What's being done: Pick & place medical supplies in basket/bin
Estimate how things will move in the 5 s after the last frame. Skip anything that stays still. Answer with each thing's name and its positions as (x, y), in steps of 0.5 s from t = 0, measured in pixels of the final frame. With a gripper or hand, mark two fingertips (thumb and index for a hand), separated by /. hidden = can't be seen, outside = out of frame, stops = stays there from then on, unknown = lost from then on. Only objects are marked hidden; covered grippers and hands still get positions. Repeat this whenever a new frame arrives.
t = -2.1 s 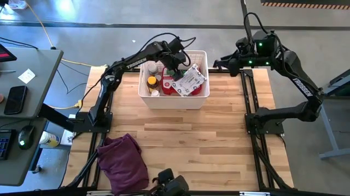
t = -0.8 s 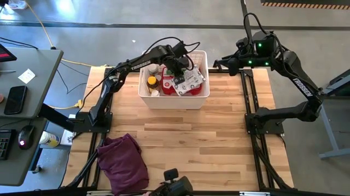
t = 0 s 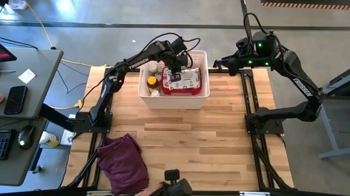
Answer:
silver pill blister pack: (183, 79) (183, 81) (183, 82) (184, 91) (185, 96) stops
human hand: (155, 194)/(162, 184) (164, 193)/(170, 182) (176, 191)/(174, 184) (181, 194)/(179, 189) (177, 195)/(175, 190) outside outside outside outside outside outside
robot's left gripper: (180, 72)/(180, 72) (186, 68)/(186, 74) (190, 72)/(191, 76) (197, 74)/(197, 78) (193, 65)/(194, 67) (191, 61)/(191, 62) (181, 67)/(181, 68) (166, 76)/(167, 76) (158, 81)/(158, 81) (157, 89)/(158, 91) (152, 94)/(152, 94)
robot's right gripper: (218, 62)/(221, 60) (219, 60)/(222, 58) (219, 57)/(223, 55) (220, 57)/(223, 54) (220, 57)/(223, 55) (222, 63)/(224, 61) (229, 77)/(229, 77) (234, 93)/(234, 93) (223, 100)/(223, 100) (220, 104)/(220, 104) (220, 104)/(220, 104)

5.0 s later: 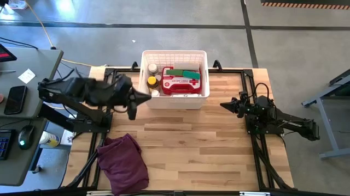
robot's left gripper: (152, 94)/(152, 94) (148, 107)/(148, 107) (135, 105)/(135, 105) (131, 113)/(131, 113) (137, 120)/(137, 120) (139, 110)/(139, 110) (139, 103)/(139, 105) (138, 100)/(139, 103) stops
robot's right gripper: (220, 104)/(220, 104) (220, 106)/(220, 106) (220, 106)/(220, 106) (220, 106)/(220, 106) (220, 106)/(220, 106) (220, 106)/(220, 106) (220, 106)/(220, 106) (220, 107)/(220, 107) (218, 113)/(218, 113) stops

